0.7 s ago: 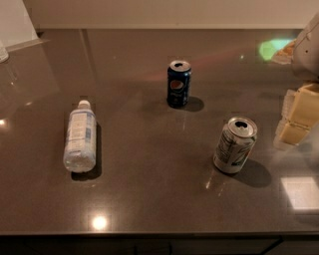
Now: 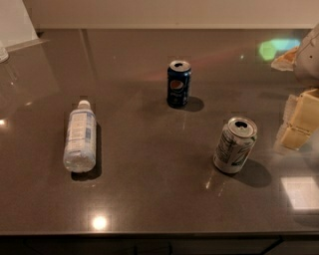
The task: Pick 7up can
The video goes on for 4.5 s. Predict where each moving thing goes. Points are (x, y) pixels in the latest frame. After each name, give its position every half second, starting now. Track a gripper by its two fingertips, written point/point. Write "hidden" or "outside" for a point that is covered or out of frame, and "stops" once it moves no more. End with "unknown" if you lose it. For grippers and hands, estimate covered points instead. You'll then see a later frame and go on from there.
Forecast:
silver 7up can: (235, 145) (235, 145) (235, 145) (235, 145) (235, 145) (235, 146) (235, 142) (233, 135) (232, 118) (232, 98)
robot gripper: (272, 66)/(279, 152) (265, 78)/(274, 164) (252, 86)/(261, 170) (242, 91)/(249, 173) (241, 94)/(247, 175) (235, 108)/(238, 164) (233, 116)/(234, 154) (232, 114)/(232, 145) (230, 95)/(230, 127) (230, 73)/(229, 107)

